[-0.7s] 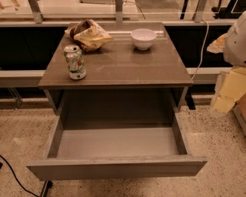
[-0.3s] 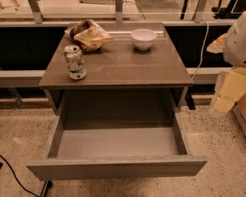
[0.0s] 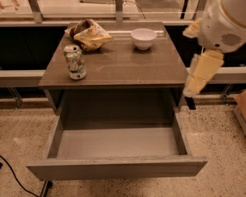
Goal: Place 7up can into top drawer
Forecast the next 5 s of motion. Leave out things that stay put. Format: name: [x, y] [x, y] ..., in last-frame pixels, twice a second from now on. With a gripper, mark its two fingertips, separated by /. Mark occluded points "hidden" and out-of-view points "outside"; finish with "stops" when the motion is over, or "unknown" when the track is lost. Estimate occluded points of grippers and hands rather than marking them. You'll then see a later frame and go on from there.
7up can: [75, 62] [75, 62] [75, 62] [75, 62] [75, 62] [75, 62] [75, 62] [75, 62] [75, 61] [80, 54] [95, 41]
robot gripper: [188, 95]/[184, 33] [140, 67]/[135, 14] [109, 56]/[110, 12] [93, 56]/[102, 21] [87, 61]/[95, 29] [80, 66]/[85, 34] [72, 70]/[76, 40] [67, 68]/[71, 44] [67, 57]/[70, 44] [74, 50]/[76, 38] [89, 38]/[90, 23]

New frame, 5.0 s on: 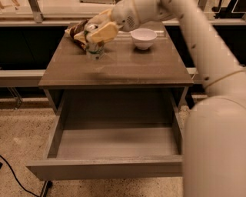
7up can: [95, 41] [127, 59] [139, 63] [140, 61] [141, 59] [139, 82] [135, 105] [134, 115] [134, 115] [133, 118] [133, 120]
robot gripper: [89, 38]/[90, 23] [122, 57]/[123, 41] [134, 62]/[136, 45] [136, 60]/[138, 44] [137, 58]/[141, 42] [135, 79]/[139, 66] [131, 103]/[135, 90] [130, 115]/[133, 101] [129, 115]/[133, 101] [129, 120]/[133, 105] [128, 121]/[132, 106]

